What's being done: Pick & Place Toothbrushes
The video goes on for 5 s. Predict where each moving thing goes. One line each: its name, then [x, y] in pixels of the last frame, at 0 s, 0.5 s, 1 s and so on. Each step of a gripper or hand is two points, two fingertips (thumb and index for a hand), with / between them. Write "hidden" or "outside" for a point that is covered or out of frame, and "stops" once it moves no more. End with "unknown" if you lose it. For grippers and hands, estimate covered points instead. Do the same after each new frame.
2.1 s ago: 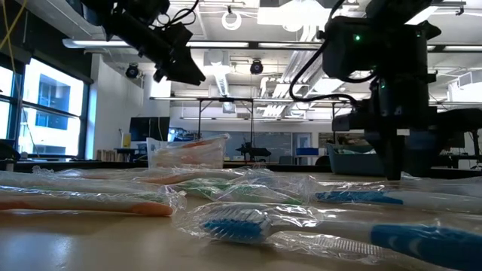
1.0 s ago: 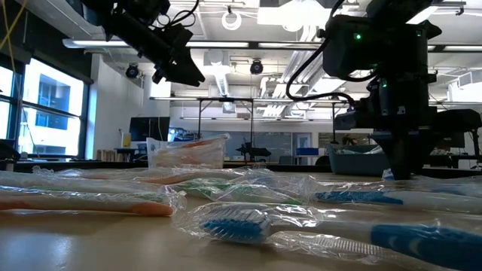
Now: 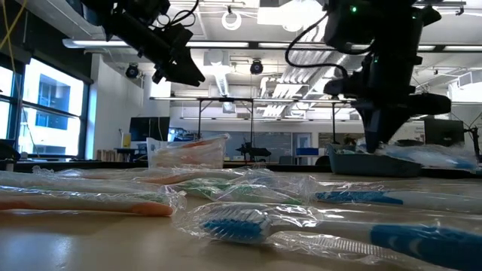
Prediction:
wrapped blue toothbrush: [420, 155] [383, 133] [361, 128] [343, 125] [323, 119] [311, 113] [294, 97] [283, 81] [278, 73] [273, 66] [270, 57]
robot's left gripper: [199, 84]/[204, 80] [199, 84]/[204, 79] [199, 84]/[204, 80] [200, 79]/[206, 75] [201, 78]/[206, 74] [203, 73]/[209, 69] [211, 74]/[215, 67] [220, 77]/[223, 70] [220, 75]/[224, 68] [225, 68]/[226, 59] [237, 58]/[238, 45]
robot's right gripper: [374, 152]/[375, 152] [353, 129]/[353, 129] [338, 123]/[338, 124] [319, 117]/[320, 117] [308, 110]/[309, 110] [300, 102]/[300, 102] [288, 84]/[288, 85] [278, 64]/[278, 65] [275, 59]/[276, 59] [270, 49]/[271, 49] [266, 35]/[266, 35]

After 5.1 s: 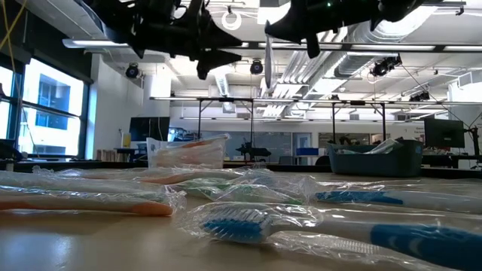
wrapped blue toothbrush: [269, 55] [267, 52] [267, 52] [267, 51] [267, 51] [267, 50] [267, 50] [267, 50] [245, 52] [184, 54] [103, 28]
robot's left gripper: [240, 58]/[241, 45] [255, 61]/[256, 45] [275, 57]/[276, 41] [276, 52]/[276, 44] [276, 47]/[276, 46] [276, 47]/[276, 46] [276, 47]/[276, 46] [276, 47]/[276, 46] [256, 49]/[256, 47] [205, 58]/[206, 57] [98, 36]/[99, 34]
robot's right gripper: [265, 32]/[266, 32] [264, 29]/[265, 29] [264, 29]/[265, 30] [264, 29]/[265, 30] [264, 29]/[265, 29] [263, 26]/[264, 30] [273, 6]/[278, 22] [305, 7]/[310, 21] [314, 39]/[321, 49] [311, 64]/[320, 71] [297, 86]/[307, 92]

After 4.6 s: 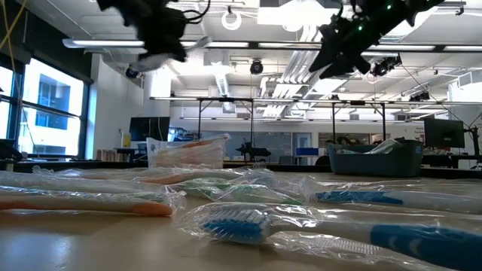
wrapped blue toothbrush: [170, 54] [87, 21] hidden hidden hidden hidden hidden hidden hidden hidden hidden
robot's left gripper: [187, 59]/[188, 58] [78, 25]/[79, 23] [3, 5]/[4, 3] outside outside outside outside outside/[16, 20] [117, 48]/[126, 40] [157, 71]/[160, 69] [184, 90]/[185, 90]
robot's right gripper: [310, 72]/[319, 78] [295, 86]/[305, 92] [293, 86]/[302, 93] [291, 85]/[300, 92] [291, 85]/[300, 92] [291, 84]/[299, 92] [290, 84]/[298, 91] [288, 79]/[294, 89] [289, 79]/[293, 88] [290, 81]/[294, 89] [291, 83]/[295, 91]

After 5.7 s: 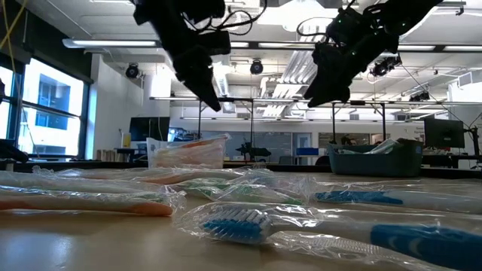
wrapped orange toothbrush: [220, 175] [220, 175] [220, 175] [220, 175] [220, 175] [220, 175] [222, 174] [223, 164] [214, 140] [201, 119] [191, 135]
robot's left gripper: [218, 111]/[218, 111] [224, 123]/[224, 122] [223, 123]/[224, 122] [222, 140]/[220, 139] [197, 158]/[193, 158] [190, 175]/[186, 175] [190, 175]/[189, 175] [183, 175]/[183, 175] [188, 131]/[188, 131] [171, 118]/[171, 118] [163, 133]/[163, 133]

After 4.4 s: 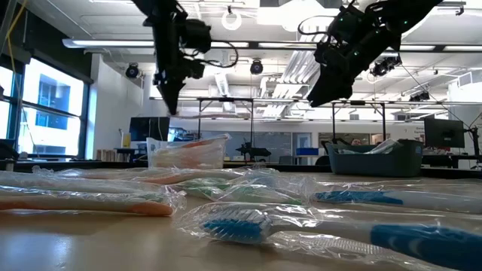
wrapped orange toothbrush: [203, 116] [192, 132] [189, 140] stops
robot's left gripper: [173, 113]/[173, 113] [165, 130]/[165, 130] [159, 139]/[159, 139] [161, 135]/[166, 136] [170, 117]/[177, 116] [190, 110]/[194, 109] [189, 102]/[190, 101] [168, 93]/[163, 90] [153, 89]/[148, 84] [125, 96]/[120, 89] [121, 112]/[115, 108]
robot's right gripper: [308, 101]/[312, 106] [311, 104]/[316, 109] [310, 104]/[316, 110] [311, 105]/[317, 110] [312, 103]/[317, 109] [299, 87]/[303, 94] [298, 85]/[301, 93] stops

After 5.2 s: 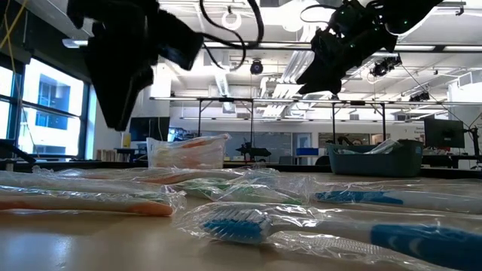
wrapped orange toothbrush: [84, 177] [84, 177] [84, 177] [84, 177] [84, 177] [78, 175] [115, 122] [170, 105] [186, 116] [188, 135] [188, 142]
hand on the left: outside outside outside outside outside outside outside outside outside [441, 118]/[436, 122] [376, 113]/[371, 115]
hand on the right: outside outside outside outside outside outside outside outside outside [441, 102]/[436, 101] [412, 129]/[413, 132]
robot's left gripper: [120, 130]/[115, 128] [128, 158]/[125, 159] [113, 186]/[110, 191] [113, 191]/[108, 196] [113, 192]/[108, 196] [104, 191]/[103, 191] [140, 122]/[140, 121] [191, 97]/[191, 97] [198, 98]/[198, 98] [198, 129]/[198, 129] [194, 134]/[197, 135]

